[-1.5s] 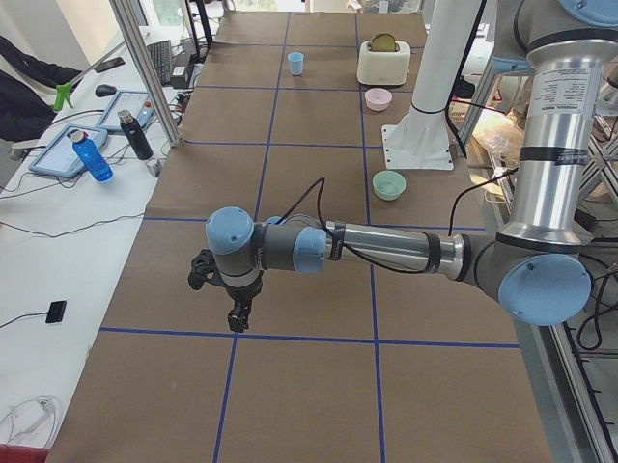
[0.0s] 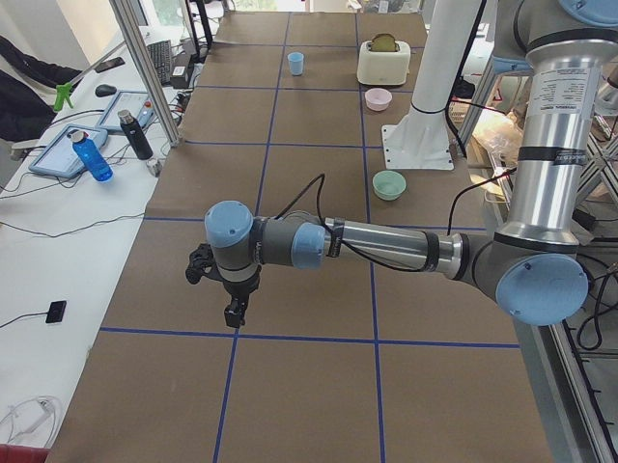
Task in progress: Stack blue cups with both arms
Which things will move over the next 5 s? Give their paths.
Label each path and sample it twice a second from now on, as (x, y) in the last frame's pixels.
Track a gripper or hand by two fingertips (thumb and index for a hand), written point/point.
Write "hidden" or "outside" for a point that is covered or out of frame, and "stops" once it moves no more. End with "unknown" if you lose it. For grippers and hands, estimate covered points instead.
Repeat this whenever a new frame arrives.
light blue cup: hidden hidden hidden hidden hidden (277, 232) (277, 232) (277, 232) (277, 232) (275, 217) (273, 191)
human hand: outside outside outside outside outside (75, 61)/(76, 68) (69, 60)/(71, 68) (58, 58)/(63, 66) (47, 57)/(54, 64) stops
robot's left gripper: (241, 322)/(254, 290) (233, 320)/(247, 288) (218, 312)/(237, 283) (206, 301)/(227, 273) (212, 261)/(225, 234) (242, 250)/(248, 225) (259, 241)/(265, 223) (269, 240)/(272, 227) (271, 240)/(274, 230) (271, 235)/(272, 234) (272, 209)/(272, 209)
robot's right gripper: (302, 2)/outside (298, 0)/outside outside outside (286, 3)/outside (287, 6)/outside stops

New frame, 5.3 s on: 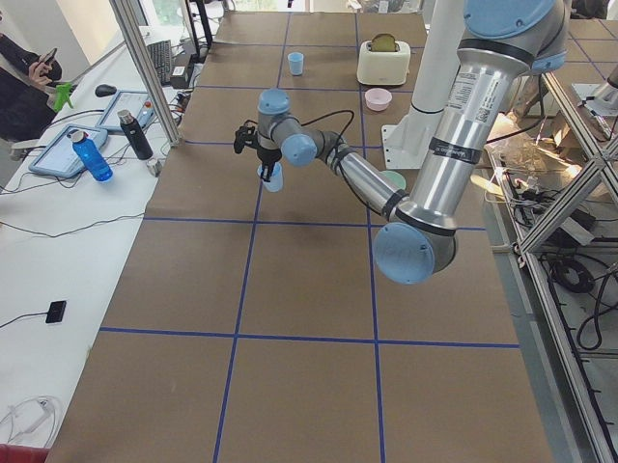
light blue cup: (271, 177) (284, 155) (296, 134) (305, 135) stops
robot's left gripper: (268, 181)/(268, 181) (279, 144)/(279, 144) (294, 137)/(295, 136) (302, 137)/(302, 137) (304, 137)/(304, 136) (304, 138)/(304, 138) (303, 140)/(305, 131) (287, 135)/(292, 118) (233, 181)/(247, 162) (206, 255)/(227, 231) (207, 272)/(229, 247)
robot's right gripper: (289, 8)/outside (288, 9)/outside (288, 10)/(288, 1) (288, 10)/(288, 1) (288, 10)/(288, 1) (288, 10)/(288, 1) (288, 10)/(287, 1) (288, 11)/(287, 4) (289, 24)/(288, 18) (291, 41)/(289, 32) (295, 51)/(293, 43)

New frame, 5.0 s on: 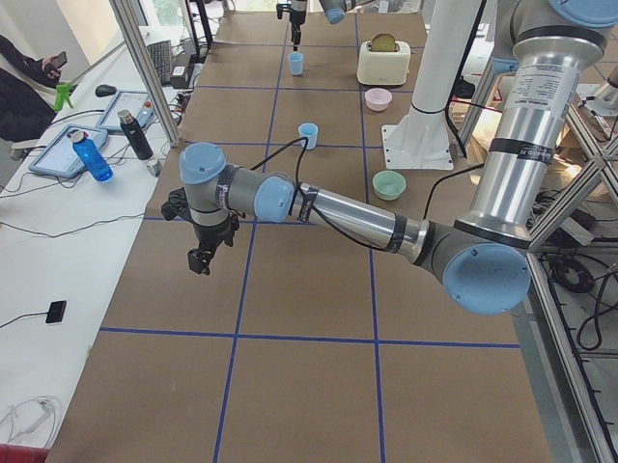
light blue cup: (295, 64) (295, 63) (294, 62) (292, 63) (288, 69) (290, 83) (302, 108) (308, 116) (311, 118) stops
robot's left gripper: (207, 272)/(229, 247) (207, 272)/(229, 246) (208, 274)/(230, 249) (212, 292)/(229, 262) (239, 324)/(249, 291) (246, 330)/(254, 295) stops
robot's right gripper: (295, 51)/(293, 43) (298, 58)/(296, 50) (297, 56)/(297, 55) (290, 52)/(290, 52) (281, 52)/(281, 52) (297, 82)/(297, 81) (306, 104)/(307, 103) (312, 107)/(312, 106) (316, 110)/(316, 110) stops

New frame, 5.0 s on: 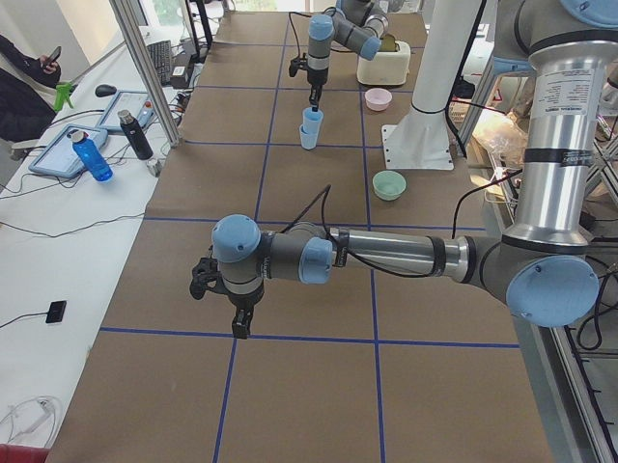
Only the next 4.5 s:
robot's left gripper: (246, 332)/(255, 297) (246, 331)/(254, 297) (245, 331)/(254, 297) (256, 339)/(259, 304) (261, 345)/(263, 310) (265, 344)/(266, 309) stops
robot's right gripper: (315, 113)/(315, 112) (313, 118)/(313, 117) (307, 114)/(310, 106) (276, 71)/(279, 61) (275, 24)/(273, 14) (300, 6)/outside (305, 5)/outside (305, 6)/outside (304, 7)/outside (302, 9)/outside

